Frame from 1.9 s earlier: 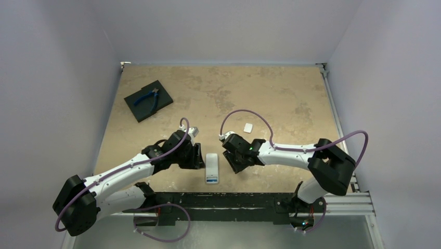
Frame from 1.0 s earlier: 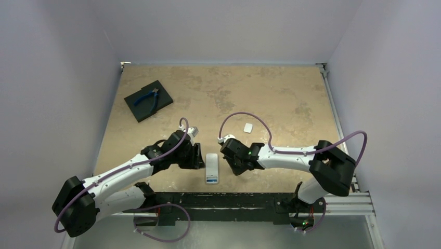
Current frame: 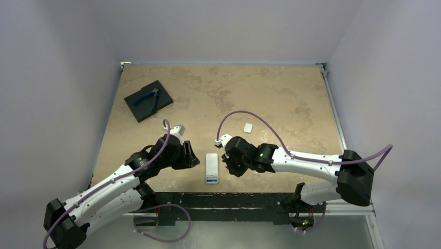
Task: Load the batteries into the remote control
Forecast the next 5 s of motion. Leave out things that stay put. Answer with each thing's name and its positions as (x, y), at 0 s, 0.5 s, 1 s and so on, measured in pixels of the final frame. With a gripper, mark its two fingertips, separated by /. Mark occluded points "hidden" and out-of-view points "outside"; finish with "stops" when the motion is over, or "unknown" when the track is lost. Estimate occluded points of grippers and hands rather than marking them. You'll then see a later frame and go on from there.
robot's left gripper: (192, 163)/(199, 162) (183, 157)/(192, 155) (172, 153)/(183, 150) (165, 150)/(177, 146) (160, 149)/(172, 145) (160, 149)/(172, 145) (160, 149)/(172, 145) (161, 149)/(174, 145) (173, 153)/(186, 150) (182, 159)/(194, 157) (191, 167)/(202, 165)
robot's right gripper: (231, 172)/(231, 171) (222, 178)/(222, 177) (219, 177)/(219, 176) (217, 178)/(217, 177) (217, 179)/(217, 178) (217, 180)/(218, 177) (217, 180)/(217, 176) (219, 176)/(220, 173) (223, 177)/(225, 173) (222, 175)/(229, 170) (220, 175)/(226, 173)

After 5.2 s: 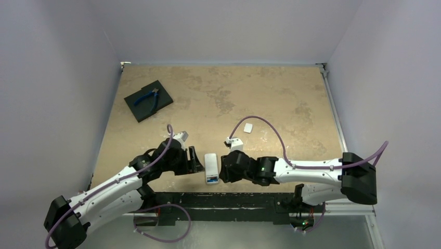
robot's left gripper: (194, 171)/(204, 169) (199, 175)/(207, 173) (202, 176)/(208, 175) (204, 175)/(208, 174) stops
robot's right gripper: (220, 176)/(225, 174) (218, 176)/(223, 175) (218, 177)/(223, 176) (218, 177)/(222, 176) (218, 177)/(221, 177) (218, 178)/(221, 177) (217, 177)/(220, 177) (216, 177)/(217, 176) stops

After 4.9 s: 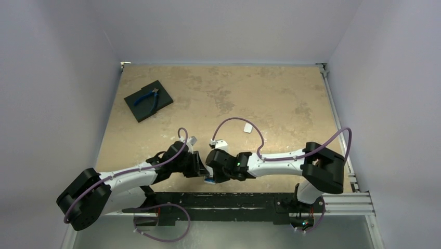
robot's right gripper: (214, 178)/(215, 178) (214, 177)/(215, 177) (214, 177)/(215, 176) (214, 176)/(216, 176) (210, 167)/(212, 167) (215, 172)/(216, 172) (213, 173)/(213, 173) (215, 175)/(215, 175) (213, 176)/(214, 176) (214, 176)/(214, 176) (216, 167)/(222, 165)

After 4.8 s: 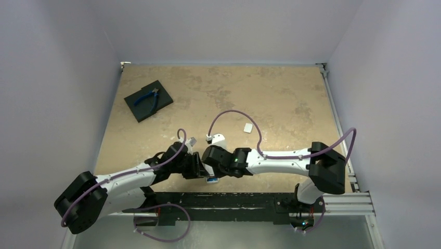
robot's left gripper: (205, 176)/(209, 175) (202, 169)/(210, 168) (197, 170)/(210, 169) stops
robot's right gripper: (215, 171)/(218, 170) (222, 153)/(234, 150) (233, 135)/(251, 129) (235, 129)/(252, 123) (236, 121)/(253, 117) (235, 123)/(252, 120) (235, 125)/(251, 122) (237, 128)/(252, 125) (239, 130)/(252, 128) (238, 134)/(251, 130) (237, 135)/(251, 131)

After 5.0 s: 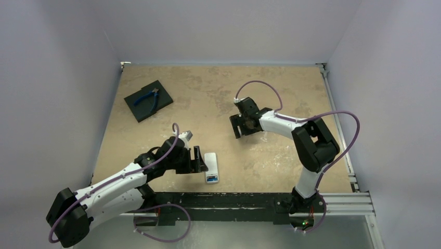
robot's left gripper: (195, 170)/(207, 169) (195, 170)/(207, 169) (195, 170)/(207, 169) (194, 169)/(207, 168) (197, 161)/(210, 161) (202, 151)/(214, 152) (210, 148)/(219, 149) (222, 149)/(222, 149) (223, 152)/(223, 152) (216, 153)/(216, 153) (210, 156)/(210, 156)
robot's right gripper: (237, 135)/(251, 131) (238, 134)/(250, 131) (240, 133)/(248, 131) (241, 135)/(250, 133) (237, 142)/(246, 139) (231, 153)/(240, 149) (234, 157)/(244, 154) (236, 158)/(246, 155) (237, 159)/(246, 156) (237, 160)/(246, 157) (235, 165)/(243, 160)

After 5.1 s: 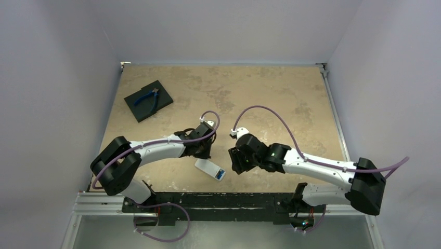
robot's left gripper: (209, 156)/(209, 156) (204, 152)/(208, 152) (192, 149)/(200, 149) (184, 148)/(195, 148) stops
robot's right gripper: (233, 168)/(242, 163) (228, 170)/(236, 164) (224, 174)/(230, 166) (223, 177)/(228, 168) (221, 179)/(226, 170) (221, 179)/(226, 170) stops

